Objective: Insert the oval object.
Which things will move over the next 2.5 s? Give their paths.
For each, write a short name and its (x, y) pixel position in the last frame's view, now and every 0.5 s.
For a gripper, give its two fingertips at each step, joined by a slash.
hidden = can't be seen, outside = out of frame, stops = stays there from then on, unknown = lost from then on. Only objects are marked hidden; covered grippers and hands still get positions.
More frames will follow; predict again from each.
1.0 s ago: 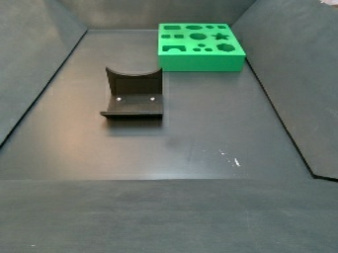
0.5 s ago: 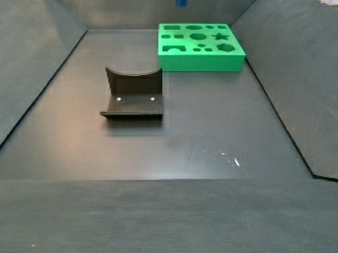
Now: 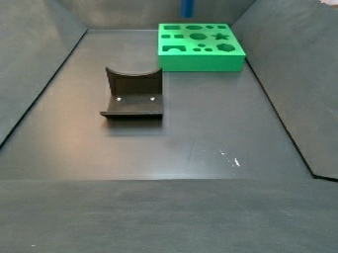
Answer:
blue oval peg: (187, 7) (187, 15) (188, 15) (194, 13) (199, 13) (196, 14)
robot gripper: outside (194, 6)/(182, 2) (192, 7)/(186, 3) (195, 6)/(193, 1) (200, 7)/(200, 3) (195, 14)/(198, 10)

